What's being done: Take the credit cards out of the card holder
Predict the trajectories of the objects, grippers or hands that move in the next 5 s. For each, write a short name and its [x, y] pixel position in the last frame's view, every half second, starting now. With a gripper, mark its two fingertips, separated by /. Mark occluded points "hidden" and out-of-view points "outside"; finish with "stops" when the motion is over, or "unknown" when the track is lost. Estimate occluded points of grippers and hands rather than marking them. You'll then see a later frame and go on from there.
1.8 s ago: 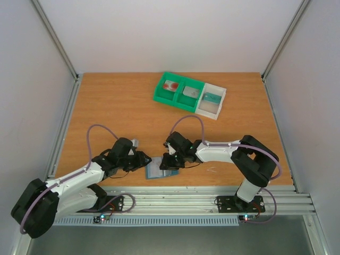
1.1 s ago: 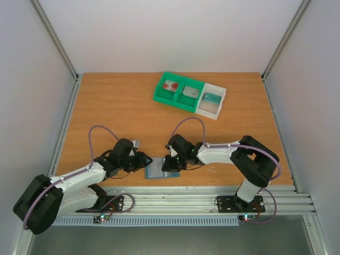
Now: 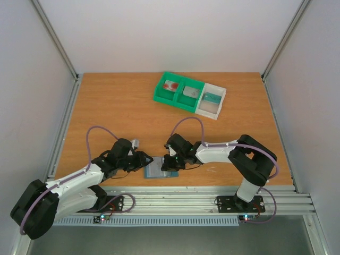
white card with black stripe: [155, 167] [155, 167] [155, 167] [155, 167] [156, 167] [157, 167] [160, 167] [165, 166] [168, 165] stops
robot's left gripper: [148, 162]/[153, 160] [149, 161]/[155, 158] [151, 161]/[156, 158] [152, 160]/[156, 158] [153, 160]/[157, 158] [154, 160]/[158, 158] [155, 160]/[159, 157] [161, 162]/[165, 160] [165, 161]/[170, 159] [159, 160]/[165, 159] [159, 163]/[164, 161]
robot's right gripper: [161, 169]/[162, 168] [161, 168]/[161, 168] [161, 168]/[161, 168] [161, 168]/[161, 168] [161, 169]/[163, 168] [162, 168]/[163, 167] [167, 161]/[168, 161] [175, 156]/[175, 156] [176, 156]/[177, 156] [171, 161]/[172, 160] [169, 163]/[169, 163]

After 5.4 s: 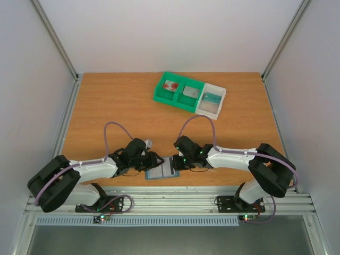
white card with black stripe: [168, 166] [168, 166] [168, 166] [167, 166] [166, 166] [165, 166] [165, 167] [165, 167] [163, 166] [158, 159] [158, 149]
robot's left gripper: [159, 163]/[164, 161] [161, 163]/[166, 161] [163, 162]/[163, 162] [162, 162]/[162, 162] [159, 162]/[159, 162] [160, 162]/[160, 162] [160, 163]/[160, 163] [162, 163]/[163, 162] [161, 161]/[161, 161] [155, 155]/[155, 155] [155, 145]/[155, 145]
robot's right gripper: [172, 165]/[172, 165] [172, 165]/[173, 165] [172, 165]/[172, 165] [172, 165]/[172, 165] [172, 165]/[172, 165] [172, 166]/[173, 165] [170, 165]/[171, 164] [169, 165]/[169, 164] [169, 164]/[169, 164] [171, 162]/[172, 162] [170, 144]/[172, 143]

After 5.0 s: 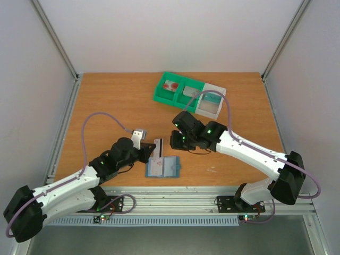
white card with black stripe: [158, 148] [164, 151] [167, 152] [165, 153] [164, 155] [163, 155] [163, 155] [163, 156] [164, 156] [170, 149] [170, 144]
robot's left gripper: [156, 145]/[156, 145] [163, 147]/[163, 147] [165, 150]/[165, 150] [165, 150]/[165, 150] [164, 152]/[164, 152] [164, 153]/[164, 153] [163, 153]/[163, 153] [163, 154]/[163, 154] [161, 153]/[163, 155] [150, 140]/[163, 148] [142, 142]/[159, 141]
robot's right gripper: [170, 143]/[172, 142] [171, 141]/[175, 141] [167, 141]/[171, 142] [165, 144]/[166, 145] [164, 146]/[167, 146] [164, 148]/[167, 148] [164, 148]/[166, 149] [164, 150]/[165, 151] [165, 151]/[165, 151] [174, 147]/[174, 147] [175, 143]/[175, 143]

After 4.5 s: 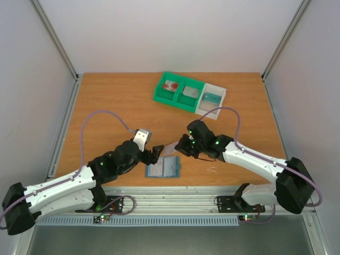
white card with black stripe: [171, 149] [169, 143] [177, 125] [184, 108] [189, 95] [191, 93] stops
robot's left gripper: [149, 139]/[163, 147] [142, 142]/[158, 141] [140, 144]/[156, 143] [135, 147]/[152, 147] [136, 147]/[154, 149] [136, 147]/[154, 149] [137, 146]/[155, 149] [137, 147]/[156, 150] [138, 146]/[156, 150] [140, 149]/[156, 151] [148, 155]/[159, 155]
robot's right gripper: [174, 147]/[174, 147] [175, 143]/[175, 143] [178, 133]/[178, 133] [192, 104]/[192, 104] [193, 93]/[193, 93] [196, 89]/[196, 89] [195, 87]/[195, 87] [195, 84]/[197, 85] [196, 83]/[199, 84] [197, 84]/[200, 85] [194, 107]/[197, 108]

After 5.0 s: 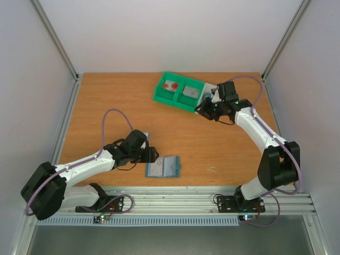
white card with red pattern: [156, 167] [156, 167] [156, 167] [158, 167] [160, 167] [160, 167] [161, 167] stops
robot's left gripper: [148, 155]/[159, 156] [150, 161]/[156, 160] [150, 165]/[153, 165] [154, 168]/[156, 167] [154, 163]/[156, 162] [154, 165]/[155, 165] stops
robot's right gripper: [194, 109]/[197, 110] [176, 140]/[179, 140] [167, 159]/[169, 159] [172, 162]/[174, 161] [166, 162]/[168, 161] [164, 164]/[167, 164] [166, 164]/[168, 163] [164, 164]/[166, 164] [168, 163]/[168, 163] stops

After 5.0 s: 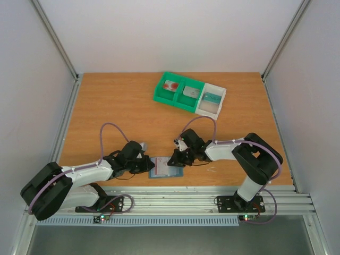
white card with red pattern: [163, 166] [166, 165] [168, 164] [170, 163] [167, 156] [162, 152] [163, 154] [165, 163] [167, 171] [168, 174] [168, 176]
robot's left gripper: [153, 165]/[154, 165] [152, 165]/[153, 165] [151, 166]/[153, 165] [150, 163]/[157, 161] [154, 156]/[160, 153] [159, 152]/[161, 151] [160, 152]/[160, 152] [163, 161]/[163, 161] [164, 168]/[164, 168] [166, 172]/[166, 172] [166, 174]/[166, 174]
robot's right gripper: [168, 163]/[168, 163] [171, 161]/[171, 161] [172, 161]/[172, 161] [174, 158]/[174, 158] [172, 153]/[172, 153] [168, 149]/[168, 149] [170, 150]/[172, 149] [174, 150]/[176, 147] [171, 161]/[172, 159] [171, 165]/[171, 162] [170, 164]/[170, 162]

